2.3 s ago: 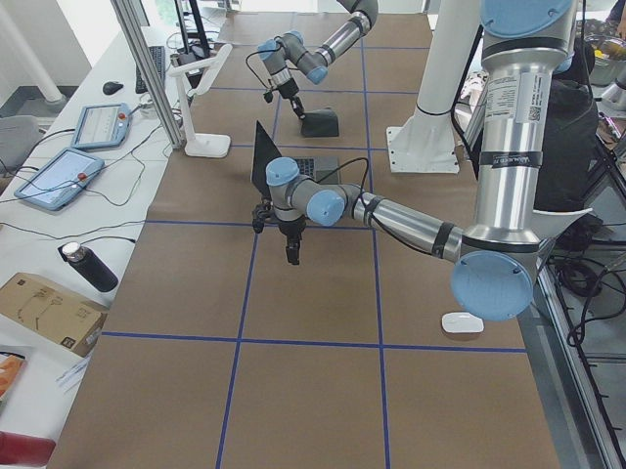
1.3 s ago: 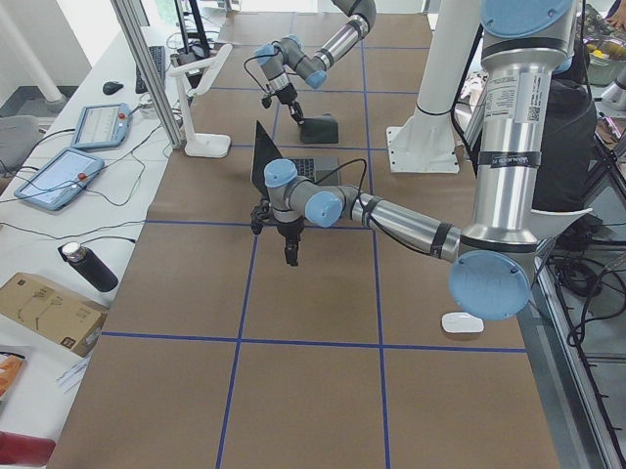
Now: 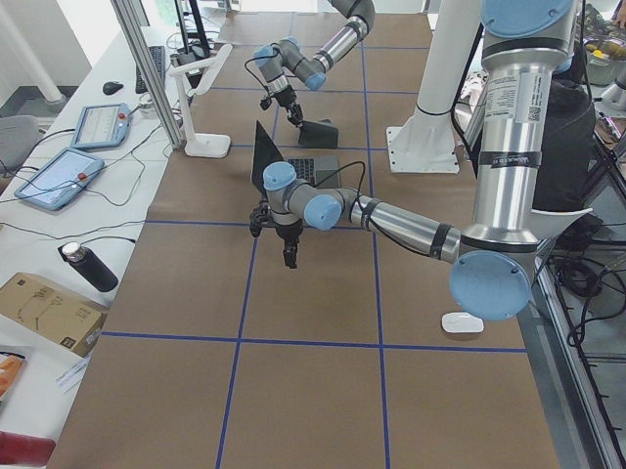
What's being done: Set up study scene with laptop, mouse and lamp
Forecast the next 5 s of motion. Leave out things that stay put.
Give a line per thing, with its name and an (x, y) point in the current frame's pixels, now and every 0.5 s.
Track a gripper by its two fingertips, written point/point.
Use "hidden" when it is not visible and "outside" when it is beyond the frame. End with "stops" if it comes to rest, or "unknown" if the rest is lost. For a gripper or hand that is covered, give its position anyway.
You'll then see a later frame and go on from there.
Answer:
robot's left gripper: (293, 267)/(296, 244) (293, 267)/(296, 244) (293, 267)/(295, 244) (292, 268)/(295, 245) (291, 271)/(294, 248) (288, 270)/(291, 247) (311, 276)/(312, 251) (346, 300)/(344, 271) (383, 323)/(376, 292) (403, 327)/(393, 297) (415, 323)/(406, 295)
robot's right gripper: (304, 132)/(304, 132) (304, 132)/(304, 132) (303, 134)/(304, 134) (299, 137)/(302, 129) (292, 136)/(294, 127) (281, 127)/(284, 119) (273, 102)/(279, 95) (270, 81)/(275, 75) (273, 73)/(277, 67) (278, 73)/(282, 66) (278, 73)/(282, 66)

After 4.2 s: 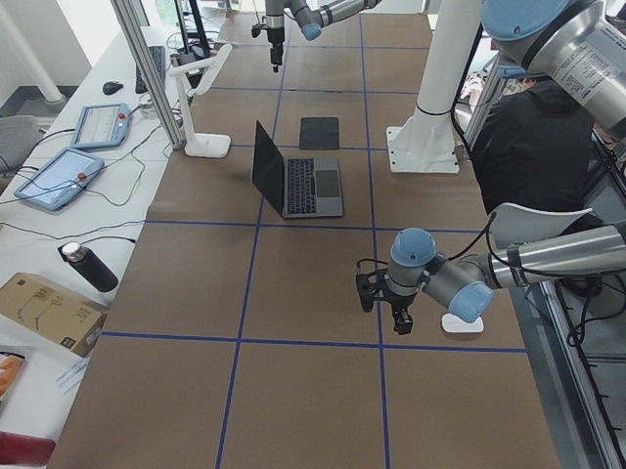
robot's left gripper: (395, 328)/(386, 298) (408, 321)/(398, 293) (421, 327)/(413, 299) (434, 325)/(427, 298) (447, 321)/(441, 295) (455, 328)/(449, 301) (461, 335)/(456, 307) (466, 329)/(461, 302) (467, 332)/(461, 305) stops
robot's right gripper: (276, 73)/(280, 66) (278, 73)/(281, 66) (280, 74)/(283, 67) (282, 74)/(285, 67) (283, 75)/(286, 67) (285, 77)/(287, 69) stops

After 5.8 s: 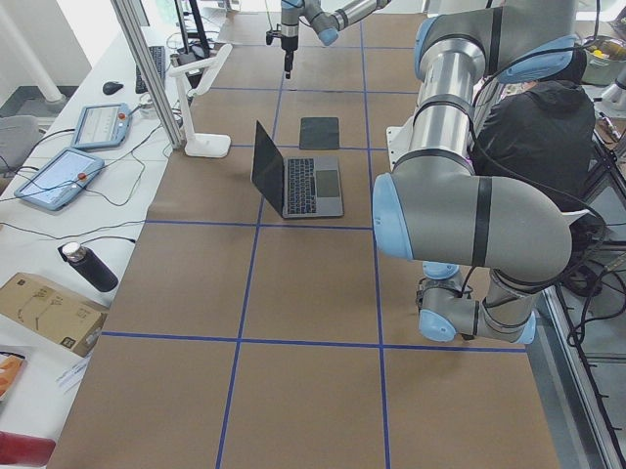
white computer mouse: hidden hidden hidden hidden hidden hidden hidden (405, 168) (384, 149) (361, 132) (345, 124)
robot's left gripper: (470, 337)/(464, 311) (470, 330)/(466, 312) (470, 321)/(466, 302) (468, 286)/(463, 268) (461, 262)/(456, 245) (443, 235)/(437, 220) (422, 207)/(416, 193) (410, 181)/(403, 168) (391, 153)/(386, 142) (367, 138)/(362, 127) (349, 130)/(346, 119)

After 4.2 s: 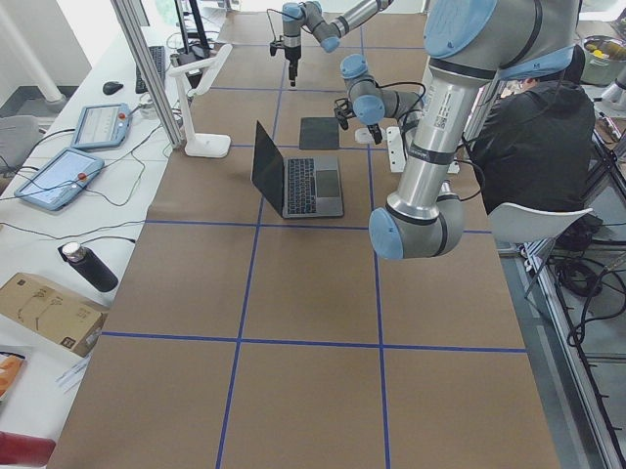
white computer mouse: (370, 136) (354, 128) (337, 121) (326, 118) (321, 121) (316, 123) (314, 127) (314, 130) stops
robot's left gripper: (380, 145)/(375, 134) (358, 134)/(354, 123) (342, 128)/(340, 118) (329, 127)/(328, 118) (321, 131)/(321, 122) (317, 132)/(318, 124) (318, 136)/(318, 128) (320, 137)/(320, 129) (319, 136)/(319, 124) (310, 133)/(311, 119) (307, 156)/(309, 139)
robot's right gripper: (294, 87)/(296, 78) (289, 77)/(292, 68) (286, 62)/(289, 53) (289, 50)/(290, 42) (290, 48)/(292, 39) (291, 47)/(293, 39) (291, 47)/(293, 39) (291, 48)/(293, 39) (291, 47)/(293, 39) (288, 42)/(291, 34) (287, 35)/(291, 27)

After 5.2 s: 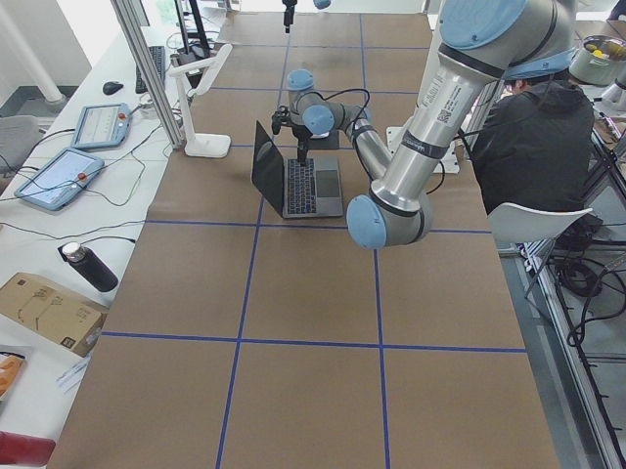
robot's left gripper: (301, 170)/(305, 153) (279, 214)/(288, 196) (252, 267)/(264, 243) (248, 316)/(262, 287) (251, 351)/(264, 318) (256, 357)/(269, 324) (263, 344)/(273, 310) (263, 344)/(273, 310) (262, 347)/(272, 312) stops
robot's right gripper: (289, 33)/(292, 24) (296, 23)/(297, 15) (302, 13)/(303, 4) (306, 10)/(309, 1) (310, 10)/(313, 1) (313, 10)/(317, 2) (316, 8)/(320, 0) stops

